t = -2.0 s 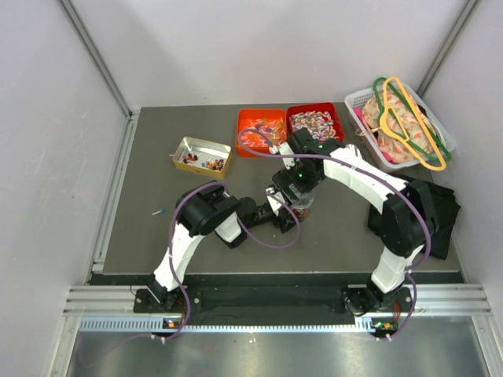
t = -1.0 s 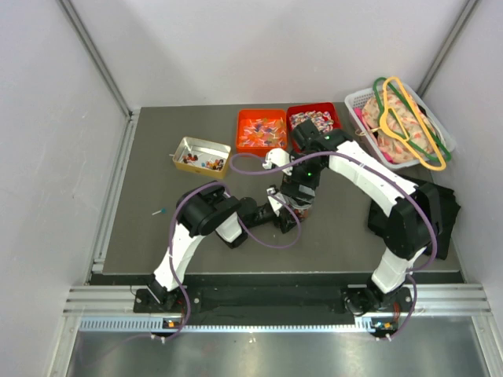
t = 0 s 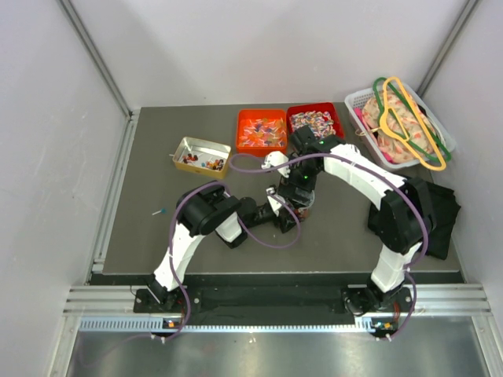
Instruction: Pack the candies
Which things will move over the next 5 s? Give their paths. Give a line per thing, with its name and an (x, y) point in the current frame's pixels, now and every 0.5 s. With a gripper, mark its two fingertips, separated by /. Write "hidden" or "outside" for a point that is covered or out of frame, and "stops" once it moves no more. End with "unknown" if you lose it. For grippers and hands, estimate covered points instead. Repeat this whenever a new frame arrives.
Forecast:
robot's right gripper: (295, 207)/(300, 183) (293, 204)/(306, 184) (285, 194)/(305, 180) (286, 185)/(307, 171) (302, 178)/(324, 165) (309, 189)/(324, 168) (298, 206)/(303, 182) (295, 201)/(302, 177) (294, 206)/(300, 183) (294, 205)/(304, 184) (292, 203)/(308, 186)

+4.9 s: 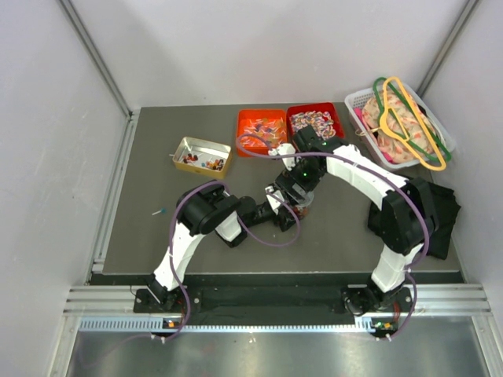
robot's left gripper: (293, 197)/(303, 217) (293, 196)/(303, 216) (292, 196)/(302, 215) (291, 193)/(302, 213) (291, 194)/(302, 213) (291, 194)/(302, 214) (292, 195)/(303, 216) (289, 196)/(301, 217) (283, 205)/(294, 226) (279, 186)/(289, 206) (242, 138)/(257, 160)
robot's right gripper: (292, 204)/(307, 185) (286, 200)/(304, 185) (287, 197)/(306, 182) (285, 195)/(304, 180) (286, 193)/(304, 176) (290, 176)/(310, 160) (301, 192)/(319, 175) (298, 191)/(317, 174) (299, 192)/(317, 174) (309, 188)/(328, 169) (350, 147)/(380, 125)

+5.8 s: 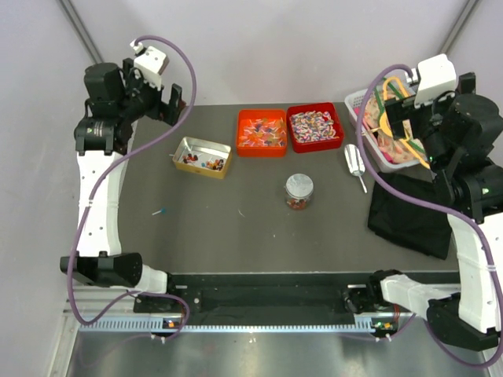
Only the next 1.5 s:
robot's left gripper: (154, 87)/(183, 103) (147, 80)/(178, 95) (148, 81)/(178, 95) (149, 76)/(179, 90)
robot's right gripper: (401, 108)/(448, 93) (411, 96)/(461, 82) (410, 96)/(461, 82) (396, 98)/(444, 79)

